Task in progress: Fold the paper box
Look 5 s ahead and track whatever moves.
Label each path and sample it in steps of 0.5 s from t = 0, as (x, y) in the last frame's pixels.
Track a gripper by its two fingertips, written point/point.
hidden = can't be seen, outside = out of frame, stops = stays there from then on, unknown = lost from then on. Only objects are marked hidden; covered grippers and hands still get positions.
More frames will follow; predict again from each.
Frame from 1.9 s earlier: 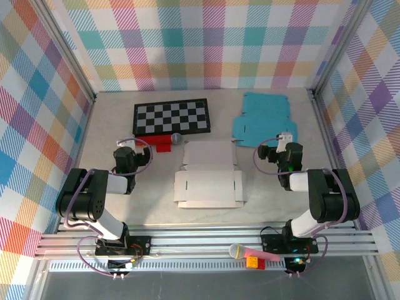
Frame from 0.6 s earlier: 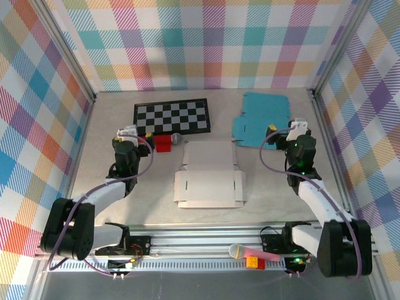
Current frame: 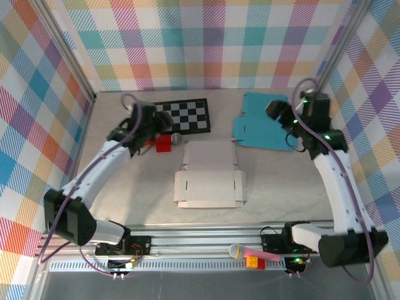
white paper box: (209, 175) (209, 175) (210, 175) (210, 174) (210, 172) (210, 170) (209, 168) (212, 157) (210, 148) (208, 144) (208, 132)
robot's left gripper: (155, 128)/(168, 120) (173, 175)/(181, 170) (170, 180)/(177, 174) (172, 179)/(179, 173) (171, 180)/(178, 173) (169, 180)/(176, 174) (168, 179)/(176, 173) (173, 162)/(186, 158) (181, 175)/(193, 186) (180, 165)/(183, 168) (182, 149)/(182, 149)
robot's right gripper: (270, 108)/(284, 119) (242, 165)/(254, 174) (238, 165)/(248, 173) (237, 166)/(246, 174) (237, 163)/(245, 171) (239, 163)/(243, 168) (241, 158)/(241, 158) (240, 139)/(240, 140) (239, 128)/(239, 128) (238, 126)/(238, 126) (238, 105)/(243, 118)

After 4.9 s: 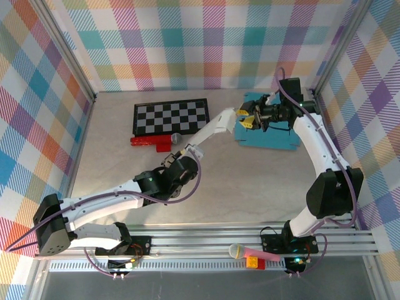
white paper box: (208, 134) (209, 125) (209, 129) (210, 132) (210, 135) (208, 138) (204, 143) (202, 145) stops
robot's left gripper: (182, 153)/(183, 153) (183, 145)/(184, 145) (186, 146)/(186, 146) (185, 145)/(188, 147) (153, 140)/(173, 147) (163, 138)/(180, 143) (173, 141)/(174, 141) (175, 142)/(175, 142) stops
robot's right gripper: (237, 113)/(240, 121) (240, 106)/(250, 121) (209, 119)/(221, 130) (214, 117)/(214, 118) (225, 106)/(226, 106) (226, 111)/(226, 112) (223, 113)/(226, 122) (213, 112)/(218, 128) (203, 112)/(206, 122) (199, 115)/(200, 119) (198, 113)/(200, 119)

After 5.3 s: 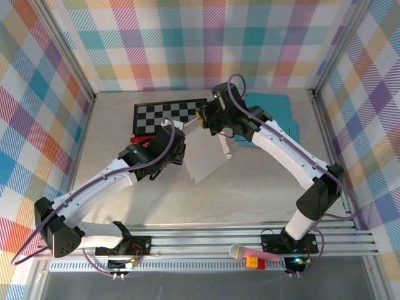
white paper box: (203, 147) (205, 150) (210, 156) (214, 160) stops
robot's left gripper: (176, 146)/(176, 146) (165, 143)/(182, 146) (146, 145)/(159, 141) (156, 171)/(163, 169) (161, 174)/(166, 174) (172, 177)/(178, 178) (176, 172)/(182, 173) (180, 172)/(187, 174) (182, 168)/(190, 170) (185, 168)/(193, 170) (186, 170)/(192, 172)
robot's right gripper: (198, 114)/(199, 118) (200, 117)/(201, 118) (205, 127)/(205, 128) (200, 133)/(200, 133) (199, 142)/(199, 143) stops

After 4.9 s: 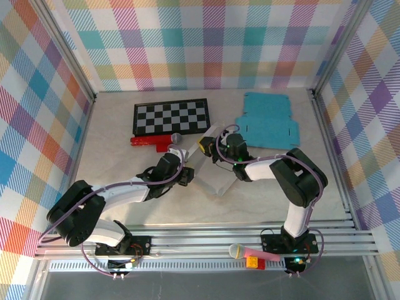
white paper box: (214, 159) (214, 159) (213, 159) (214, 158) (215, 158) (206, 146) (208, 146) (210, 143) (210, 139) stops
robot's left gripper: (185, 169)/(192, 171) (185, 168)/(191, 169) (186, 165)/(190, 165) (186, 162)/(187, 162) (185, 156)/(186, 156) (176, 147)/(176, 147) (183, 149)/(183, 149) (186, 148)/(186, 148) stops
robot's right gripper: (198, 141)/(198, 142) (198, 141)/(198, 141) (199, 139)/(199, 139) (200, 138)/(200, 138) (202, 131)/(207, 146) (242, 111)/(251, 122) (239, 119)/(247, 123) (238, 119)/(243, 121) (235, 120)/(240, 121) (233, 118)/(238, 119) (226, 121)/(232, 120)

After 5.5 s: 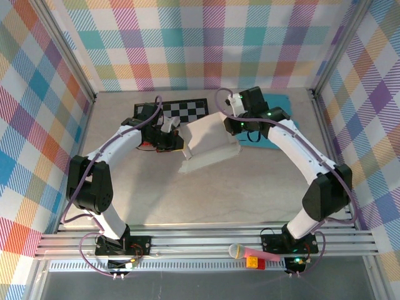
white paper box: (209, 139) (210, 139) (211, 140) (213, 140) (215, 141) (214, 141) (214, 142) (213, 143) stops
robot's right gripper: (226, 125)/(229, 124) (230, 125)/(230, 125) (228, 126)/(231, 125) (231, 127)/(231, 127) (235, 126)/(236, 125) (233, 127)/(238, 125) (232, 124)/(240, 121) (226, 125)/(234, 123) (223, 126)/(234, 126) (228, 131)/(235, 130) (234, 130)/(237, 129)

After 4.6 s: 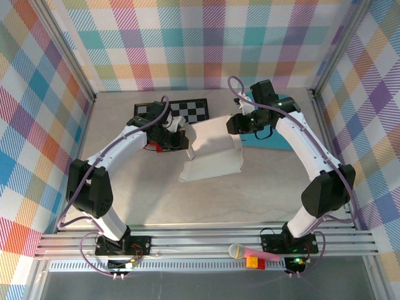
white paper box: (211, 146) (213, 146) (219, 143) (222, 141) (223, 140) (223, 141) (223, 142) (219, 151) (215, 161) (211, 167) (209, 167)
robot's left gripper: (188, 148)/(189, 148) (190, 147)/(190, 147) (194, 147)/(195, 147) (194, 147)/(195, 147) (195, 145)/(195, 145) (195, 146)/(195, 146) (195, 146)/(195, 146) (195, 160)/(195, 160) (194, 167)/(197, 167) (193, 163)/(193, 163) (190, 162)/(190, 162)
robot's right gripper: (228, 130)/(235, 129) (236, 129)/(238, 129) (241, 125)/(242, 125) (240, 124)/(241, 123) (240, 128)/(246, 127) (239, 124)/(243, 123) (243, 124)/(244, 124) (242, 149)/(242, 149) (241, 161)/(242, 161) (239, 161)/(240, 161) (237, 162)/(237, 162)

